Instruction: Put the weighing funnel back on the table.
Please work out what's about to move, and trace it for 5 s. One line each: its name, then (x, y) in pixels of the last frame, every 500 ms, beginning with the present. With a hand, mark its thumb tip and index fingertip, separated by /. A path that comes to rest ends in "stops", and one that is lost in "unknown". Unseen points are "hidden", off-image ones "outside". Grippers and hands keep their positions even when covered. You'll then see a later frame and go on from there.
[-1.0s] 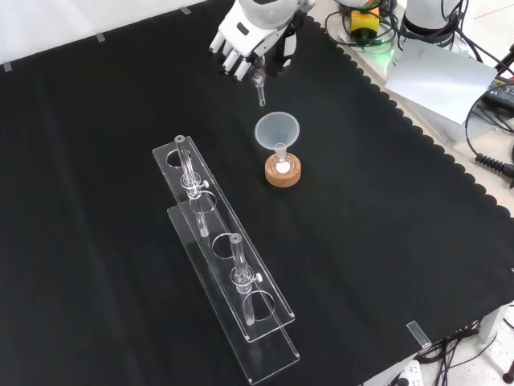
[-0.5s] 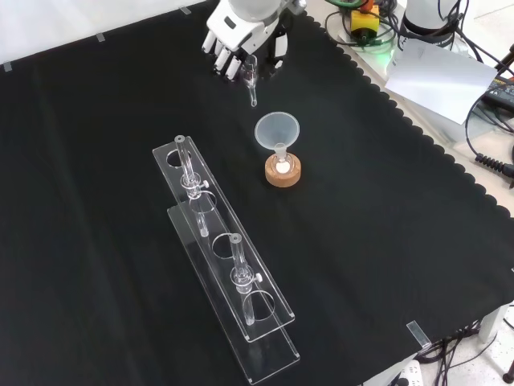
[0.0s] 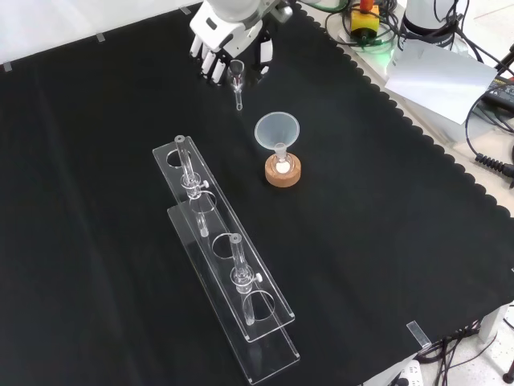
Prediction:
glass weighing funnel: (237, 80) (223, 94) (215, 107) (213, 121) (211, 133) (210, 142) (210, 150) (211, 153) stops
five-fingered robot hand: (257, 81)/(218, 84) (243, 95)/(205, 97) (235, 108)/(197, 110) (231, 121)/(195, 123) (229, 133)/(194, 136) (226, 142)/(192, 144) (226, 150)/(194, 152) (227, 154)/(194, 156) (228, 156)/(195, 158) (227, 156)/(195, 160) (228, 154)/(191, 159)

